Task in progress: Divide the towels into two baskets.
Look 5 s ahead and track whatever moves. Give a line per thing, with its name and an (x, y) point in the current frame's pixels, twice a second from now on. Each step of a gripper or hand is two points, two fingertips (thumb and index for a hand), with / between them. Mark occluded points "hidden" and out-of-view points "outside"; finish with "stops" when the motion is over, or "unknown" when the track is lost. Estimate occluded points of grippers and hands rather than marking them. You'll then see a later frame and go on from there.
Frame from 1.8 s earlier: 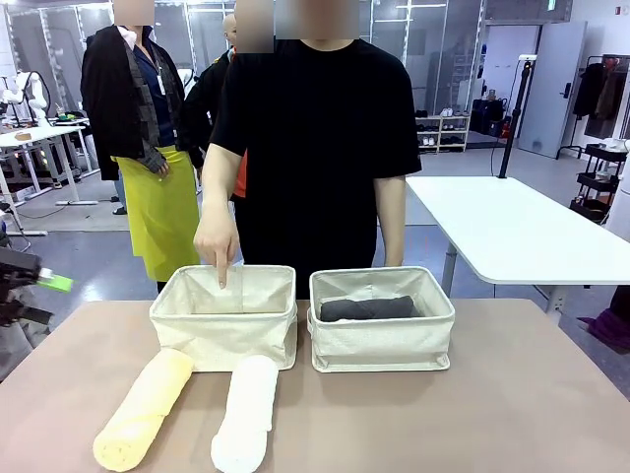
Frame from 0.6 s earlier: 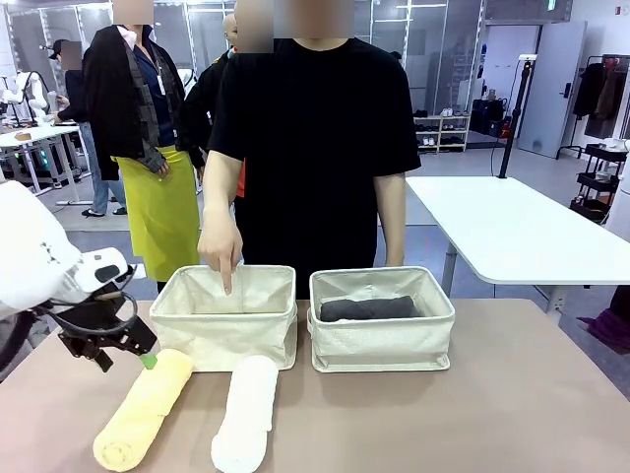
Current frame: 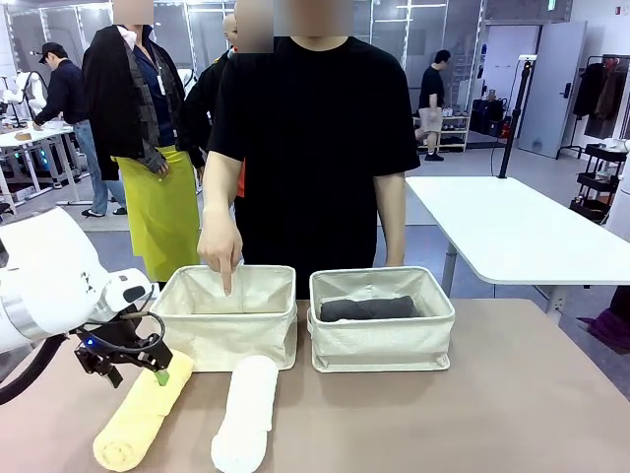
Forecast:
rolled yellow towel: (145, 409) (150, 412) (147, 416) (144, 414) (106, 401) (88, 399) (85, 368) (136, 305) (186, 277) (210, 274) (227, 276)
robot's left gripper: (163, 384)/(120, 385) (174, 398)/(133, 399) (173, 410)/(146, 410) (163, 407)/(155, 407) (143, 399)/(127, 395) (114, 394)/(103, 385) (112, 390)/(102, 378) (145, 310)/(146, 295) (203, 286)/(205, 271) (213, 282)/(215, 269) (236, 285)/(237, 272)

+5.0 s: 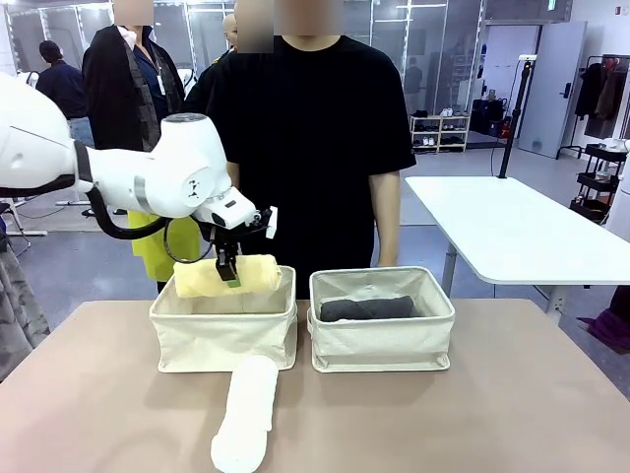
rolled yellow towel: (227, 276) (231, 291) (234, 307) (236, 319) stops
human hand on the left: outside outside outside outside outside outside (244, 283)/(237, 297) (244, 283)/(237, 296) (247, 282)/(240, 296) (254, 282)/(247, 296) (261, 279)/(254, 294)
human hand on the right: (376, 282)/(382, 297) (375, 281)/(381, 296) (373, 280)/(379, 295) (372, 280)/(378, 295) (372, 280)/(378, 295) (372, 280)/(378, 295) (371, 280)/(377, 295) (371, 279)/(377, 294) (369, 275)/(375, 289) (370, 264)/(376, 269) (375, 258)/(385, 277)
robot's left gripper: (236, 285)/(237, 272) (238, 291)/(242, 271) (238, 291)/(243, 267) (239, 292)/(244, 268) (239, 292)/(244, 268) (239, 289)/(242, 266) (193, 271)/(192, 263) (66, 262)/(75, 273) outside/(12, 338) outside/(16, 359) outside/(16, 357)

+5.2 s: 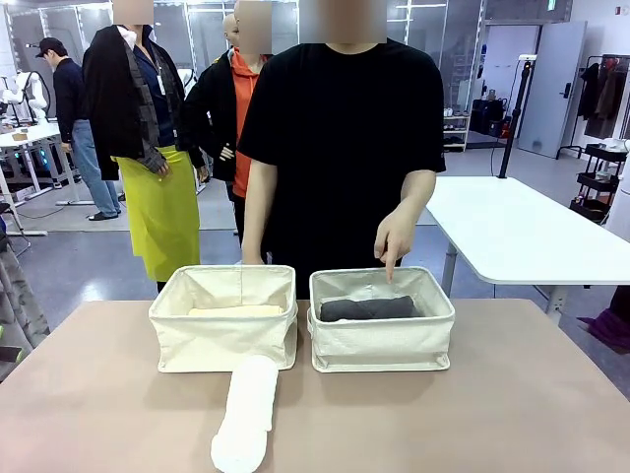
human hand on the left: (263, 278)/(256, 293) (256, 279)/(248, 293) (245, 279)/(236, 293) (230, 278)/(222, 293) (229, 278)/(222, 293) (233, 279)/(225, 294) stops
human hand on the right: (377, 257)/(389, 283) (378, 254)/(390, 281) (375, 251)/(389, 278) (371, 248)/(386, 276) (368, 248)/(382, 277) stops
robot's left gripper: outside/(16, 357) outside/(16, 357) (21, 336)/(37, 355) (137, 316)/(123, 345) (219, 355)/(185, 371) (214, 347)/(181, 365) (231, 358)/(192, 375) (252, 378)/(206, 391) (273, 394)/(224, 408) (275, 408)/(228, 417) (267, 417)/(242, 419)

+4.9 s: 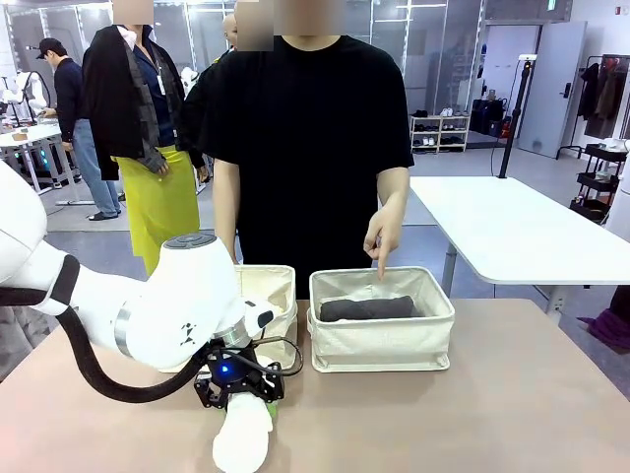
rolled white towel: (247, 415) (251, 387) (254, 358) (271, 341) (292, 327) (310, 306) (327, 289) (345, 289) (363, 289) (374, 292) (373, 299)
robot's left gripper: (269, 417)/(239, 420) (266, 414)/(244, 413) (268, 380)/(254, 369) (309, 339)/(300, 326) (310, 339)/(301, 327) (317, 322)/(312, 308) (340, 300)/(341, 287) (373, 295)/(372, 281) (377, 301)/(374, 278) (381, 304)/(376, 271) (380, 301)/(374, 267)

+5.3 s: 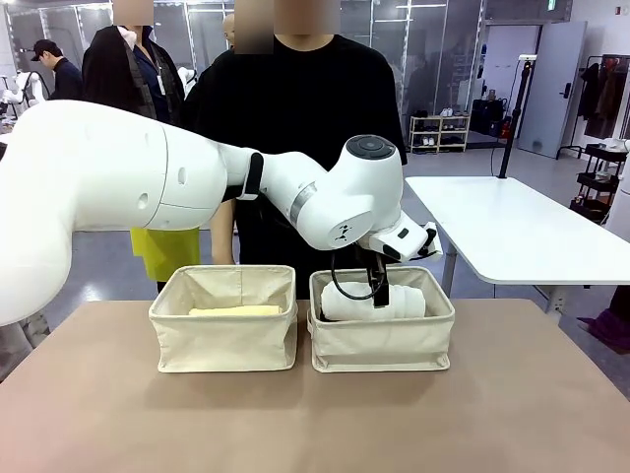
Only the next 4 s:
robot's left gripper: (381, 303)/(375, 269) (381, 302)/(375, 268) (388, 291)/(365, 261) (271, 271)/(247, 260) (116, 278)/(104, 286) (26, 276)/(18, 302) outside outside outside

